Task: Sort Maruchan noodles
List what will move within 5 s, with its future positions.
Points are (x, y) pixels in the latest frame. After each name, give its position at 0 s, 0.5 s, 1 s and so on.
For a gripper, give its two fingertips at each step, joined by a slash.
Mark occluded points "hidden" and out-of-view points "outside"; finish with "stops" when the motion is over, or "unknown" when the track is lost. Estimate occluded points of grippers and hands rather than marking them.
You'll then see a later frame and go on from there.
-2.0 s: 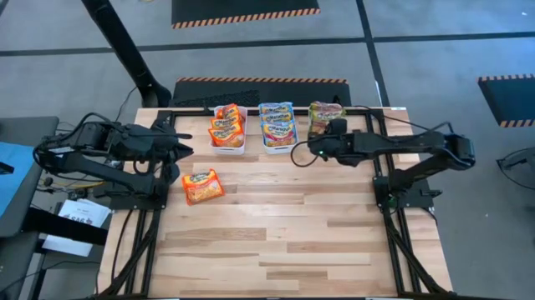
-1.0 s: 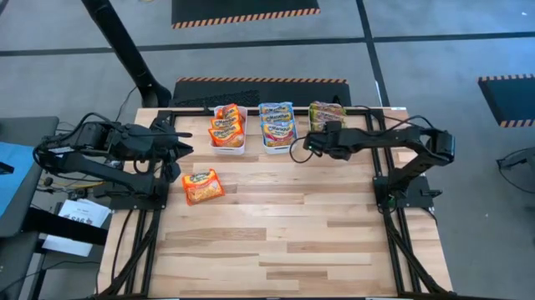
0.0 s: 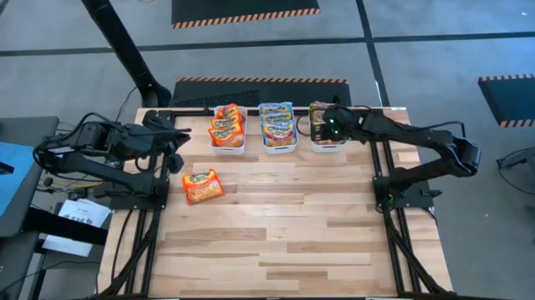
robot's left gripper: (190, 135)/(191, 136) (190, 134)/(191, 135) (190, 134)/(191, 135) (190, 143)/(192, 145) (183, 135)/(190, 146) (182, 155)/(188, 165) (187, 170)/(194, 178) (196, 178)/(203, 186) (199, 182)/(207, 189) (200, 186)/(208, 192) (206, 189)/(207, 189)
robot's right gripper: (318, 131)/(324, 131) (324, 138)/(330, 138) (324, 134)/(330, 134) (320, 136)/(326, 135) (310, 148)/(316, 148) (294, 149)/(299, 148) (293, 155)/(297, 153) (293, 155)/(297, 153) (293, 159)/(297, 156) stops

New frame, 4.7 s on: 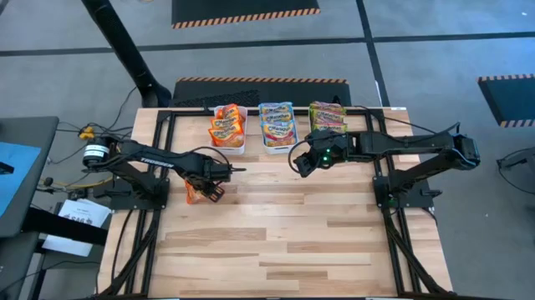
orange Maruchan noodle packet: (203, 187) (211, 186) (216, 178) (222, 157) (227, 134) (229, 133) (229, 134) stops
robot's left gripper: (202, 187)/(207, 191) (211, 188)/(211, 188) (220, 180)/(220, 180) (225, 152)/(225, 152) (228, 131)/(228, 131) (229, 129)/(229, 129) (228, 130)/(228, 131) (233, 136)/(236, 140) (235, 138)/(238, 143) (233, 138)/(237, 142) (231, 134)/(235, 138)

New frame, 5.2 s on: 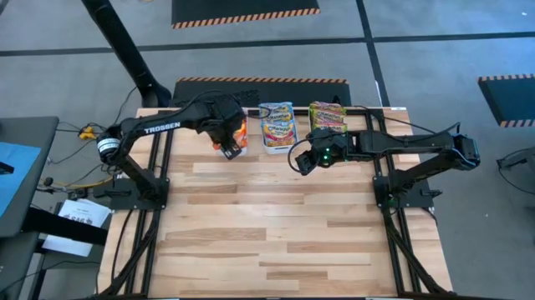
robot's left gripper: (226, 139)/(230, 144) (224, 137)/(228, 142) (226, 136)/(230, 140) (227, 137)/(231, 141) (225, 142)/(229, 146) (223, 150)/(226, 155) (228, 139)/(232, 144) (235, 146)/(238, 151) (235, 149)/(238, 154) (235, 152)/(238, 156) (238, 148)/(241, 153)

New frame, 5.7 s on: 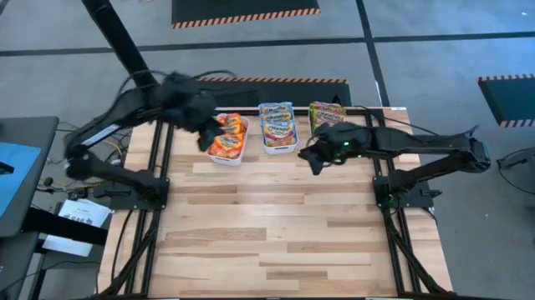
orange Maruchan noodle packet: (226, 145) (226, 145) (226, 145) (226, 145) (226, 145) (228, 141) (234, 136) (239, 134) stops
white bin of orange noodle packets: (228, 140) (228, 140) (228, 140) (228, 140) (228, 140) (230, 136) (235, 132) (239, 130) stops
robot's left gripper: (224, 125)/(226, 131) (202, 138)/(203, 144) (201, 151)/(202, 156) (219, 165)/(220, 170) (229, 165)/(232, 170) (232, 159)/(236, 162) (239, 154)/(242, 157) (247, 154)/(250, 158) (236, 160)/(238, 165) (226, 174)/(226, 180) (220, 184)/(220, 189)
robot's right gripper: (297, 156)/(300, 152) (317, 142)/(319, 136) (326, 145)/(329, 140) (322, 148)/(325, 144) (322, 148)/(325, 144) (322, 148)/(325, 144) (323, 149)/(325, 144) (323, 149)/(325, 145) (323, 152)/(325, 147) (316, 159)/(317, 153) (315, 166)/(316, 161)

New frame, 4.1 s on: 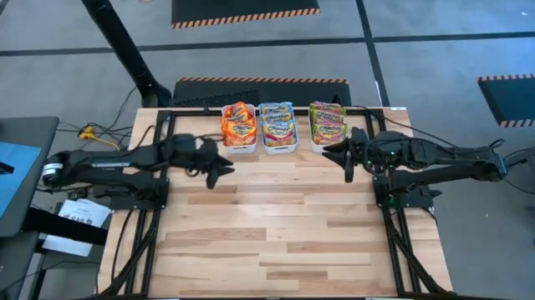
robot's left gripper: (234, 163)/(236, 168) (225, 176)/(225, 182) (219, 184)/(219, 190) (218, 183)/(218, 189) (216, 177)/(217, 182) (217, 180)/(217, 187) (215, 181)/(215, 188) (215, 179)/(215, 185) (213, 175)/(213, 182) stops
robot's right gripper: (322, 153)/(324, 147) (316, 160)/(316, 155) (315, 166)/(316, 161) (317, 175)/(318, 170) (320, 181)/(321, 176) (322, 183)/(323, 178) (324, 185)/(326, 180) (327, 183)/(328, 178) (331, 177)/(332, 172) (335, 173)/(335, 168) (334, 172)/(334, 167)

